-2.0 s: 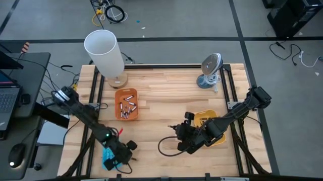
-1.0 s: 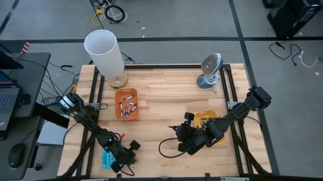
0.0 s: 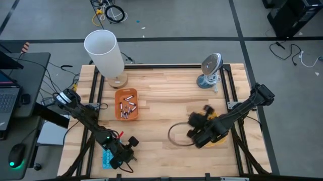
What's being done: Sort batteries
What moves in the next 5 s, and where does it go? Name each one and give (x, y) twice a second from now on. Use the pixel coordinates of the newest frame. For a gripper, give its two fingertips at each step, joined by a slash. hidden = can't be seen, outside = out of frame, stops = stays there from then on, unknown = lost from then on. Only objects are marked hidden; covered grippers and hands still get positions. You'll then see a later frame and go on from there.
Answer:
black and gold battery: (134, 158) (134, 158) (134, 158) (134, 158) (135, 159) (135, 159) (135, 159) (135, 159) (135, 158) (141, 151) (148, 141)
robot's left gripper: (133, 158)/(132, 159) (134, 153)/(133, 154) (135, 152)/(134, 153) (135, 152)/(134, 153) (134, 153)/(133, 154) (136, 157)/(133, 160) (137, 157)/(133, 161) (137, 157)/(134, 161) (136, 157)/(135, 158) (140, 151)/(140, 151) (148, 140)/(148, 140)
robot's right gripper: (192, 119)/(192, 118) (209, 126)/(209, 126) (208, 126)/(208, 125) (207, 124)/(209, 124) (205, 123)/(206, 122) (204, 123)/(206, 122) (203, 122)/(205, 121) (203, 122)/(205, 121) (202, 122)/(204, 121) (196, 122)/(197, 121) (172, 130)/(172, 128)

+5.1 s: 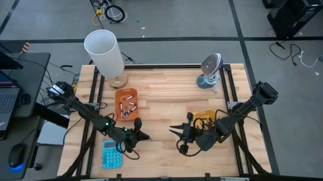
black and gold battery: (150, 139) (155, 134) (156, 129) (157, 124) (158, 121) (167, 116) (182, 110) hidden hidden (204, 126) (203, 126)
robot's left gripper: (149, 138)/(149, 138) (154, 133)/(154, 133) (156, 124)/(156, 125) (157, 120)/(157, 121) (157, 120)/(157, 121) (159, 114)/(159, 120) (158, 116)/(158, 122) (158, 116)/(158, 122) (157, 116)/(157, 122) (143, 111)/(143, 118) (136, 98)/(138, 104)
robot's right gripper: (170, 130)/(170, 127) (164, 134)/(164, 132) (160, 130)/(160, 124) (157, 125)/(157, 118) (156, 122)/(156, 121) (161, 120)/(161, 119) (196, 112)/(196, 112) (203, 126)/(204, 125) (197, 124)/(198, 122) (176, 121)/(176, 118) (176, 108)/(177, 106)

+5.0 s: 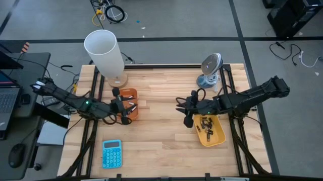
black and gold battery: (199, 129) hidden hidden hidden (199, 129) (199, 129) (198, 127) (194, 123) (191, 116) (185, 109) (183, 108)
black and gold battery: (203, 126) (203, 126) (203, 126) (203, 126) (203, 126) (203, 126) (202, 125) (199, 122) (196, 118) (188, 113) (186, 112)
orange tray: (127, 104) (127, 104) (126, 106) (128, 110) stops
yellow tray: (209, 128) (209, 128) (209, 128) (209, 128) (209, 128) (209, 128) (208, 128) (203, 125) (198, 121) (189, 114) (187, 113)
robot's left gripper: (136, 98)/(138, 104) (128, 107)/(128, 108) (130, 116)/(130, 116) (133, 124)/(133, 125) (137, 124)/(137, 124) (141, 120)/(141, 120) (140, 121)/(140, 121) (140, 122)/(140, 122) (141, 122)/(141, 122) (141, 121)/(141, 121) (143, 121)/(143, 121)
robot's right gripper: (176, 108)/(177, 106) (186, 119)/(187, 119) (188, 123)/(188, 123) (188, 123)/(188, 123) (206, 122)/(206, 122) (227, 125)/(227, 125) (228, 138)/(228, 138) (215, 143)/(215, 143) (200, 136)/(200, 136) (193, 126)/(193, 126) (212, 107)/(212, 107)

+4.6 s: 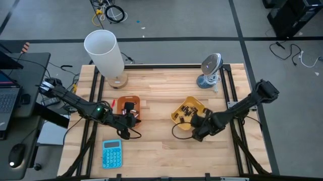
black and gold battery: (183, 108) (183, 108) (183, 108) (176, 110) (168, 114) (168, 115) (169, 114) (172, 115) (175, 121) (175, 121) (169, 121)
black and gold battery: (186, 112) (186, 112) (186, 112) (178, 115) (168, 119) (167, 120) (168, 119) (169, 120) (170, 123) (170, 123) (164, 124)
yellow tray: (188, 113) (187, 113) (187, 113) (177, 116) (165, 119) (164, 119) (165, 118) (166, 118) (168, 120) (168, 120) (163, 119)
robot's left gripper: (141, 121)/(141, 121) (144, 121)/(144, 121) (145, 120)/(145, 120) (145, 120)/(145, 120) (144, 123)/(144, 123) (141, 131)/(141, 131) (148, 130)/(148, 130) (150, 118)/(150, 118) (147, 115)/(147, 115) (143, 119)/(143, 119) (141, 120)/(141, 120)
robot's right gripper: (196, 124)/(196, 124) (210, 103)/(210, 103) (206, 103)/(206, 103) (197, 115)/(197, 115) (182, 126)/(182, 126) (187, 126)/(187, 126) (183, 102)/(183, 102) (181, 111)/(181, 111) (183, 122)/(183, 122) (182, 115)/(182, 115) (171, 115)/(171, 115)

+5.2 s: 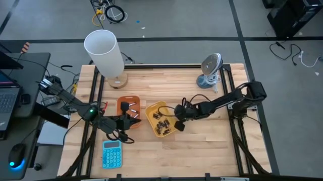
black and gold battery: (167, 122) (166, 122) (165, 123) (165, 123) (164, 122) (163, 120) (162, 118) (160, 120) stops
black and gold battery: (161, 124) (161, 124) (158, 124) (158, 124) (158, 123) (157, 122) (156, 121) stops
yellow tray: (161, 119) (158, 120) (157, 120) (157, 120) (157, 119) (156, 117) (154, 116) stops
robot's right gripper: (175, 116)/(175, 116) (172, 123)/(172, 123) (173, 122)/(173, 122) (177, 133)/(177, 133) (168, 133)/(168, 133) (166, 130)/(166, 130) (172, 126)/(172, 126) (167, 125)/(167, 125) (166, 130)/(166, 130) (163, 138)/(163, 138) (155, 137)/(155, 137)

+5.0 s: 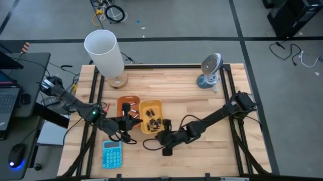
yellow tray: (152, 117) (152, 116) (151, 113) (152, 111) stops
robot's left gripper: (143, 121)/(143, 121) (142, 120)/(142, 120) (142, 120)/(142, 120) (142, 120)/(142, 120) (140, 125)/(140, 125) (124, 116)/(124, 116) (113, 115)/(113, 115) (114, 113)/(114, 113) (115, 114)/(115, 114) (116, 112)/(116, 112) (116, 110)/(116, 110)
robot's right gripper: (155, 137)/(155, 137) (151, 134)/(151, 134) (149, 129)/(149, 129) (149, 130)/(149, 130) (153, 133)/(153, 133) (172, 112)/(172, 112) (166, 112)/(166, 112) (166, 115)/(166, 115) (166, 115)/(166, 115) (165, 120)/(165, 120) (164, 122)/(164, 122)

